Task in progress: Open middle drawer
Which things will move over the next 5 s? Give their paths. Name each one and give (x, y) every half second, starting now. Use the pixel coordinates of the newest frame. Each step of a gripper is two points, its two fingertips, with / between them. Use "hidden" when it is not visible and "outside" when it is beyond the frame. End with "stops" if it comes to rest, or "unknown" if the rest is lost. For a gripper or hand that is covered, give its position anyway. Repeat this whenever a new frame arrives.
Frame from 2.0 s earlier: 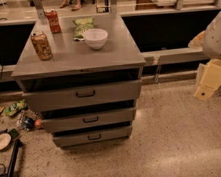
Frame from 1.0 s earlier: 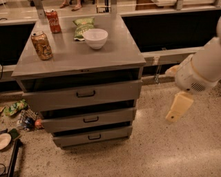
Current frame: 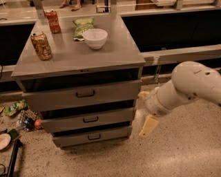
robot gripper: (139, 95)/(141, 137) (131, 106)/(133, 145) (120, 115)/(124, 152) (119, 114)/(123, 149) (117, 110)/(122, 142) (116, 107)/(122, 138) (115, 104)/(122, 133) (114, 103)/(120, 131) (114, 106)/(118, 128) (114, 108)/(117, 126) (115, 114)/(116, 125)

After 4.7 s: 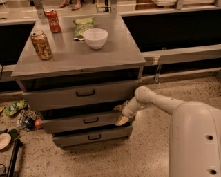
gray drawer with black handle: (89, 118) (89, 121) (90, 125) (90, 126) stops
robot gripper: (114, 109)/(116, 125) (115, 116)/(117, 125) (116, 123)/(117, 126) (116, 123)/(117, 130) (115, 124)/(116, 133) (113, 118)/(116, 131) (115, 119)/(116, 121) (114, 120)/(115, 122) (112, 121)/(113, 123) (111, 123)/(112, 125) (109, 125)/(111, 127)

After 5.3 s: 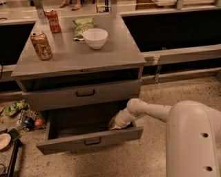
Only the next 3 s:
gray drawer with black handle: (90, 129) (91, 132) (91, 135) (92, 137) (92, 140) stops
robot gripper: (109, 128)/(110, 130) (109, 134)/(110, 136) (108, 138)/(110, 140) (108, 141)/(109, 143) (107, 144)/(109, 146) (109, 137)/(110, 139) (111, 128)/(112, 130)

